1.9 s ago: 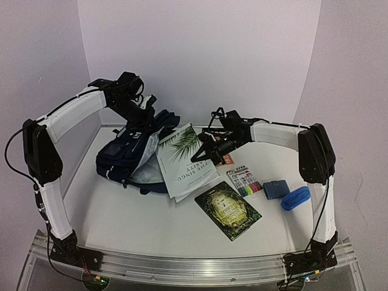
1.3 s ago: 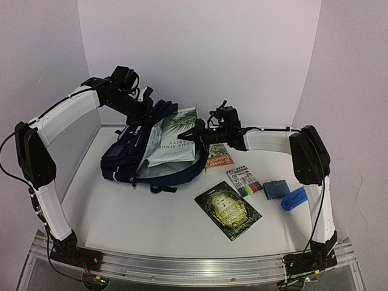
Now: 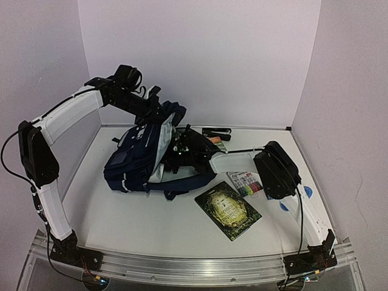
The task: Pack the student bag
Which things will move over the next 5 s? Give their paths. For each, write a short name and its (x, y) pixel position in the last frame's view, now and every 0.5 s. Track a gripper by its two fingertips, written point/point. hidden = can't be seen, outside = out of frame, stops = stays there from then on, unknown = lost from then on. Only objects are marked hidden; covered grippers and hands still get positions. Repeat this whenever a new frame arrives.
navy blue backpack: (157, 154) (158, 156) (157, 155) (150, 156) (137, 158) (126, 160) stops
white book with palm leaf cover: (154, 156) (153, 158) (152, 157) (144, 158) hidden hidden hidden hidden hidden hidden hidden
orange Treehouse paperback book: (215, 153) (215, 153) (215, 153) (215, 153) (215, 153) (215, 153) (215, 153) (214, 153) (211, 154) (207, 154) (204, 154)
left gripper: (164, 119)/(162, 121) (163, 120)/(162, 122) (161, 120)/(159, 122) (156, 124)/(154, 126) (147, 135)/(145, 137) (150, 144)/(143, 147) (168, 142)/(152, 147) (188, 151)/(174, 153) (191, 151)/(181, 154) (194, 151)/(188, 154) (198, 152)/(195, 155)
right gripper: (159, 158)/(161, 162) (162, 156)/(166, 170) (164, 150)/(166, 160) (160, 151)/(161, 161) (176, 145)/(191, 156) (207, 145)/(222, 150) (220, 145)/(234, 149) (216, 151)/(230, 155) (214, 153)/(227, 159) (212, 155)/(224, 162) (209, 157)/(221, 166)

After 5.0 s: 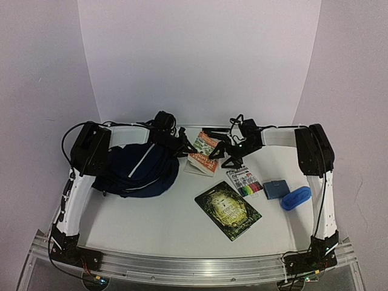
navy blue backpack: (125, 160) (125, 160) (125, 160) (125, 160) (125, 160) (125, 160) (129, 159) (137, 157) (143, 157) stops
orange Treehouse paperback book: (204, 154) (206, 118) (208, 112) (212, 130) (216, 146) (216, 148) (208, 148) (191, 147) (169, 152) (168, 167) (170, 169)
left gripper: (198, 152)/(195, 155) (196, 116)/(195, 120) (196, 113)/(194, 116) (169, 130)/(152, 134) (158, 160)/(144, 160) (160, 169)/(146, 163) (155, 161)/(145, 156) (143, 138)/(139, 138) (143, 131)/(140, 132) (146, 132)/(143, 133) (147, 132)/(144, 133)
right gripper: (209, 157)/(221, 166) (213, 126)/(218, 139) (213, 112)/(217, 118) (218, 129)/(220, 132) (221, 143)/(223, 146) (221, 144)/(223, 147) (213, 144)/(215, 147) (196, 144)/(198, 147) (171, 148)/(173, 152) (171, 159)/(178, 167) (184, 143)/(195, 150)

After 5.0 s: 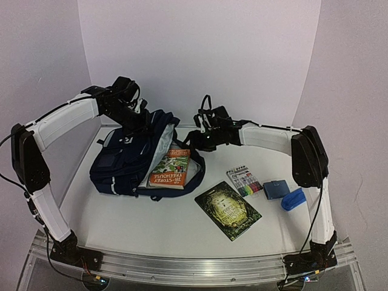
left gripper: (147, 132)/(144, 133) (147, 132)/(144, 133) (147, 132)/(144, 133) (147, 132)/(144, 133) (146, 133)/(144, 134) (148, 135)/(145, 137) (150, 139)/(147, 141) (154, 144)/(152, 146) stops
right gripper: (184, 142)/(195, 150) (188, 151)/(197, 157) (189, 159)/(197, 165) (194, 164)/(199, 168) (195, 156)/(198, 159) (198, 154)/(203, 159) (200, 156)/(206, 162) (195, 168)/(207, 173) (191, 188)/(205, 190) (188, 196)/(202, 195) (187, 189)/(199, 189)

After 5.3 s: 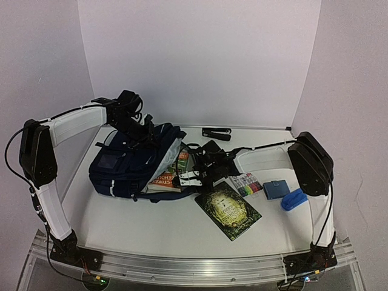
orange Treehouse paperback book: (168, 172) (166, 159) hidden hidden hidden hidden hidden hidden hidden hidden hidden
left gripper: (154, 145)/(152, 147) (151, 143)/(149, 145) (143, 150)/(134, 155) (134, 157)/(120, 164) (122, 166)/(102, 174) (119, 166)/(99, 172) (121, 166)/(103, 170) (125, 175)/(113, 178) (126, 176)/(118, 179) (125, 176)/(120, 179) (121, 177)/(118, 179)
right gripper: (189, 192)/(196, 192) (183, 172)/(189, 173) (182, 171)/(189, 173) (182, 170)/(189, 173) (179, 179)/(187, 184) (186, 175)/(193, 180) (189, 168)/(196, 173) (162, 188)/(174, 193) (145, 197)/(154, 205) (138, 197)/(146, 205) (141, 195)/(147, 203)

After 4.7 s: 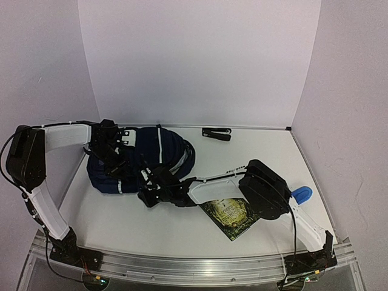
left gripper: (124, 176)/(120, 179) (120, 177)/(117, 179) (112, 177)/(109, 178) (113, 170)/(101, 173) (127, 166)/(113, 171) (130, 164)/(116, 170) (129, 165)/(115, 171) (132, 172)/(121, 176) (141, 186)/(134, 188) (147, 192)/(144, 194) (130, 197)/(127, 199)
right gripper: (138, 195)/(145, 204) (142, 195)/(147, 202) (160, 190)/(166, 197) (169, 187)/(178, 194) (163, 189)/(175, 195) (155, 188)/(165, 196) (158, 189)/(165, 198) (160, 188)/(167, 196) (161, 187)/(168, 193) (165, 187)/(171, 191) (184, 177)/(188, 181)

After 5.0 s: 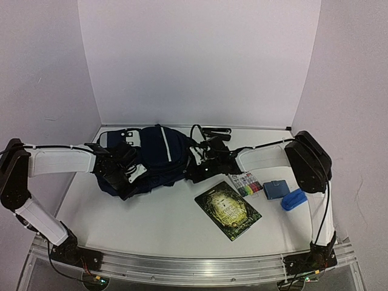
navy blue backpack: (144, 159) (141, 162) (139, 164) (138, 165) (134, 167) (131, 169) (132, 169) (135, 166) (136, 165) (136, 165) (138, 168)
left gripper: (129, 198)/(125, 199) (146, 192)/(138, 196) (157, 197)/(152, 199) (144, 202)/(141, 203) (143, 200)/(136, 204) (153, 196)/(144, 201) (144, 198)/(140, 201) (129, 193)/(122, 196) (140, 194)/(131, 198) (143, 196)/(139, 198) (131, 198)/(128, 200)
right gripper: (185, 176)/(189, 180) (176, 186)/(182, 189) (173, 190)/(178, 192) (182, 185)/(187, 189) (179, 185)/(184, 188) (172, 188)/(176, 191) (179, 184)/(183, 187) (175, 186)/(177, 191) (170, 186)/(172, 190) (172, 188)/(175, 190) (182, 173)/(184, 176)

